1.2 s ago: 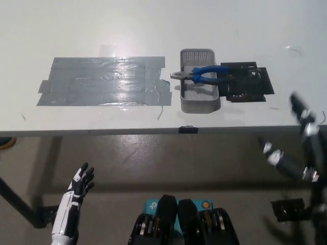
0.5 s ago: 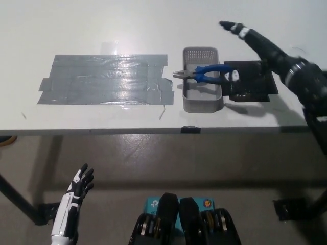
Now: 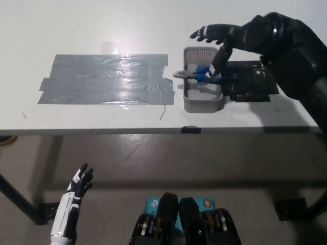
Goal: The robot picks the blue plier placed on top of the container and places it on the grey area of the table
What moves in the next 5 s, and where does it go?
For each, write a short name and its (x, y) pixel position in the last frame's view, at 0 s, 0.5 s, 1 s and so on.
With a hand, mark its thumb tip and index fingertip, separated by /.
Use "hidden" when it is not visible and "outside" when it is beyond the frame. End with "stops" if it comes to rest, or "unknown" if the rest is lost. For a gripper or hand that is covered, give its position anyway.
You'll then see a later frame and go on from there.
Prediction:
blue-handled pliers: (205, 75) (205, 75) (205, 75) (205, 75) (205, 75) (205, 75) (205, 75) (205, 73) (205, 70) (206, 46) (195, 12)
left robot hand: (91, 184)/(86, 164) (91, 183)/(86, 163) (91, 182)/(86, 162) (90, 180)/(86, 161) (90, 179)/(85, 160) (94, 171)/(86, 161) (100, 172)/(87, 160) (103, 172)/(88, 157) (105, 171)/(89, 155) (101, 172)/(89, 154) (96, 174)/(92, 155)
right robot hand: (210, 75)/(191, 37) (204, 102)/(187, 63) (204, 105)/(186, 67) (202, 96)/(188, 58) (204, 73)/(189, 32) (210, 88)/(197, 50) (209, 91)/(197, 56) (203, 87)/(196, 61) (200, 82)/(197, 62) (201, 58)/(197, 35) (190, 26)/(184, 1)

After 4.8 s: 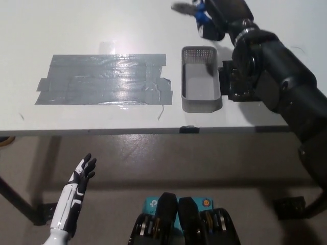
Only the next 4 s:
blue-handled pliers: (206, 14) (178, 10) (120, 54) (126, 66) (152, 85) stops
left robot hand: (94, 173)/(90, 154) (100, 177)/(96, 157) (105, 181)/(101, 161) (108, 180)/(104, 161) (109, 175)/(107, 156) (111, 166)/(109, 148) (114, 146)/(112, 128) (116, 134)/(114, 114) (105, 155)/(101, 136)
right robot hand: (201, 28)/(195, 2) (174, 24)/(169, 0) (114, 65)/(110, 42) (122, 76)/(115, 53) (145, 82)/(136, 40) (135, 36)/(138, 0) outside (278, 54)/(314, 10) (235, 158)/(268, 102)

